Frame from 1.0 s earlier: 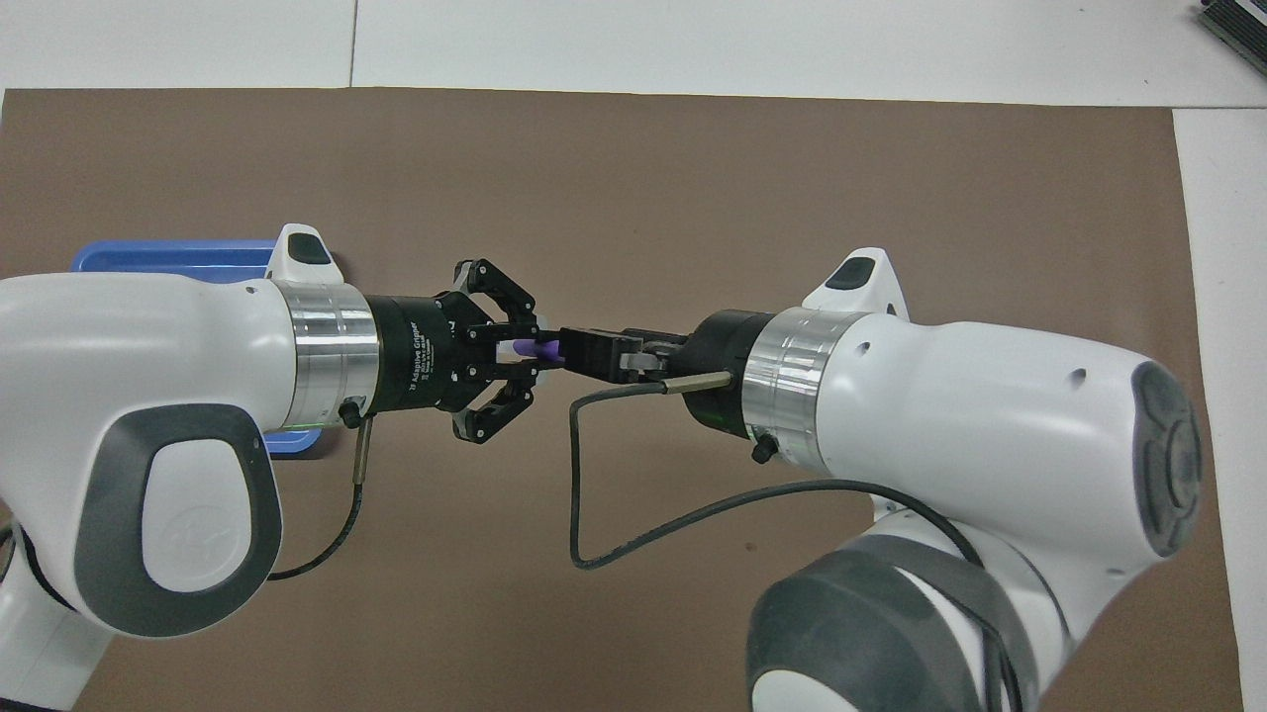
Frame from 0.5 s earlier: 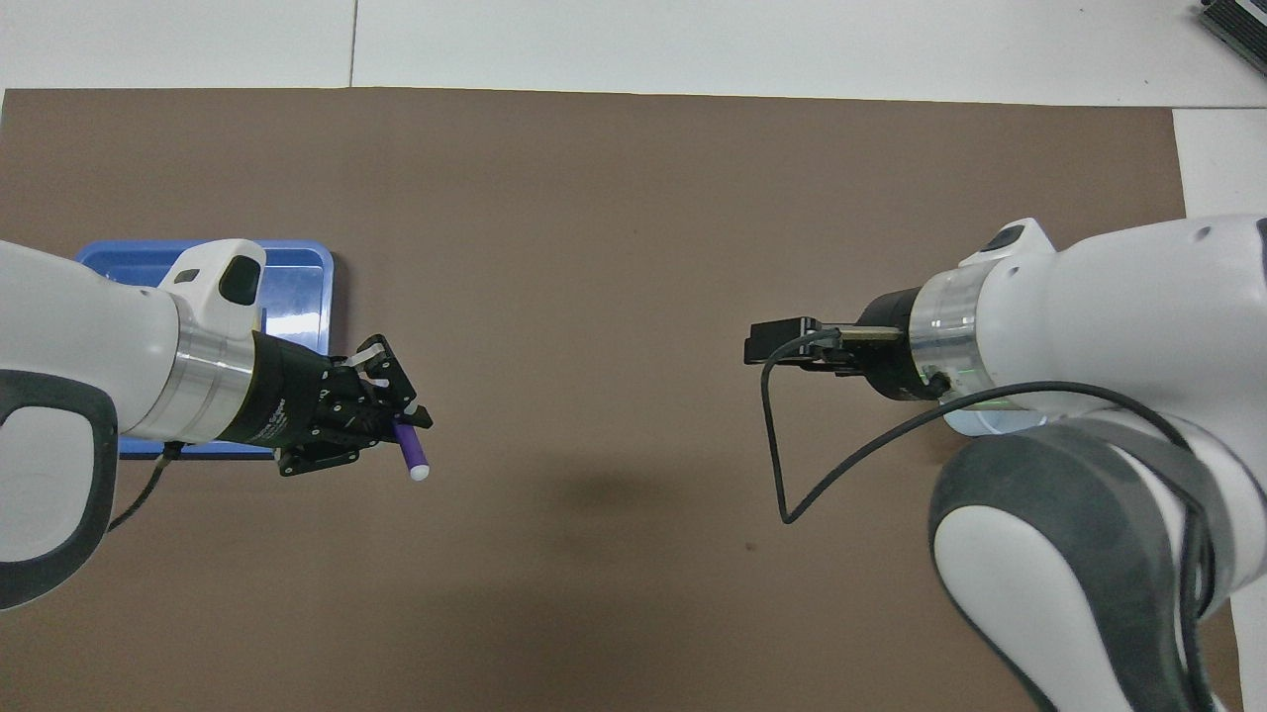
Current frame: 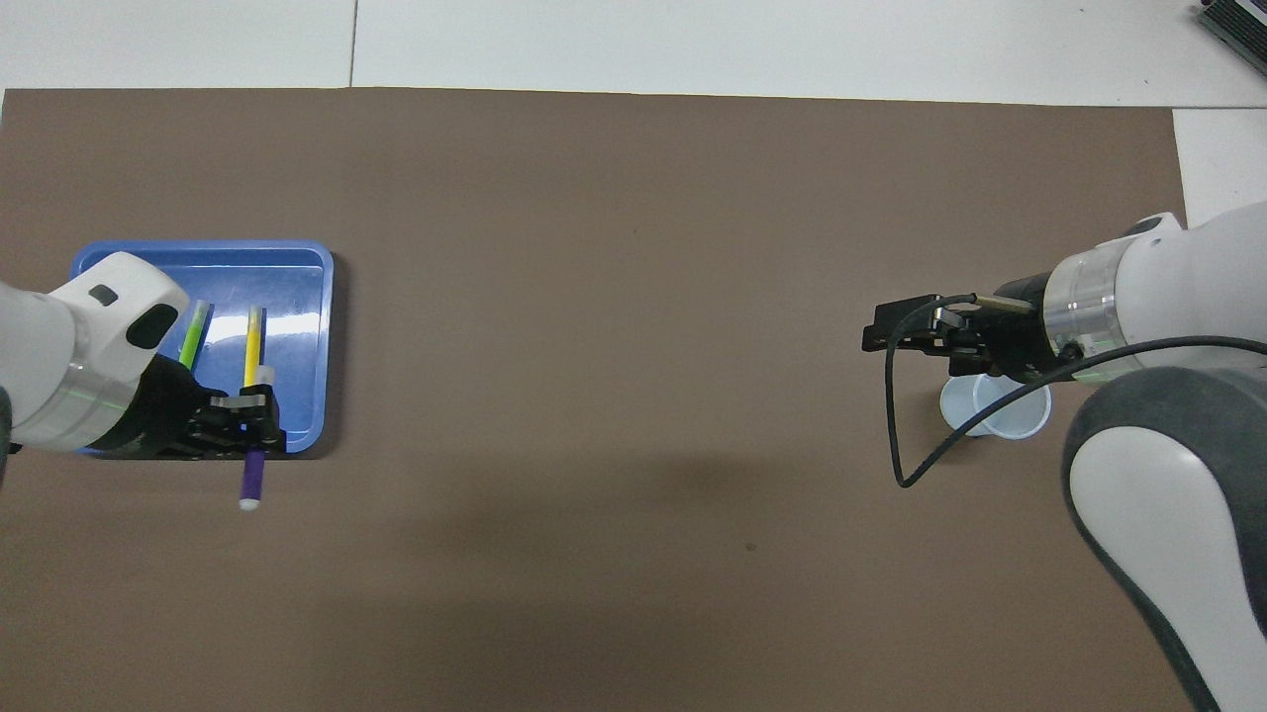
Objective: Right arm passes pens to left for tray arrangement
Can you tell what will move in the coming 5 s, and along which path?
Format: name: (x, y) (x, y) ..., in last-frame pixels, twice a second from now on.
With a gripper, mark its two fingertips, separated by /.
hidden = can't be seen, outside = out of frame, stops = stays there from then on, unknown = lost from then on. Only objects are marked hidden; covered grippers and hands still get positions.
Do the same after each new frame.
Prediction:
purple pen: (255, 439) (98, 433) (49, 415) (69, 390) (100, 373) (120, 360) (129, 354) stops
robot's left gripper: (273, 441)/(256, 445) (88, 440)/(69, 440) (56, 422)/(37, 421) (79, 395)/(63, 395) (117, 375)/(102, 374) (138, 364)/(123, 363) (134, 357)/(120, 356) (151, 355)/(99, 349) (139, 345)/(65, 337) (114, 325)/(29, 317) (141, 302)/(42, 305)
robot's right gripper: (952, 364)/(871, 341) (1071, 353)/(977, 348) (1144, 336)/(1044, 338) (1158, 317)/(1058, 321) (1164, 325)/(1065, 329) (1165, 324)/(1066, 328) (1170, 322)/(1070, 325) (1186, 323)/(1086, 324) (1192, 338)/(1091, 338) (1204, 337)/(1100, 336) (1205, 336)/(1102, 336)

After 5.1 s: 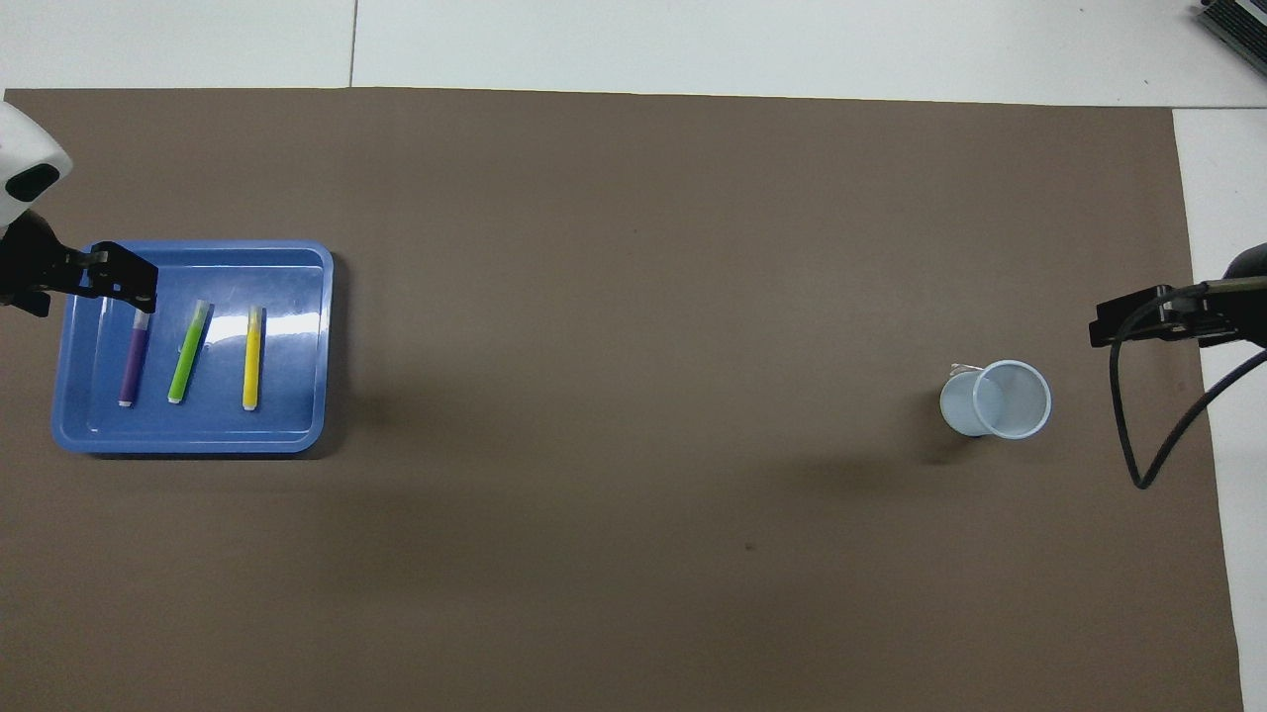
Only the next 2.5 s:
robot's left gripper: (143, 301)/(41, 304) (94, 328)/outside (49, 358)/outside (104, 370)/(1, 384) (134, 361)/(27, 367) (93, 356)/outside

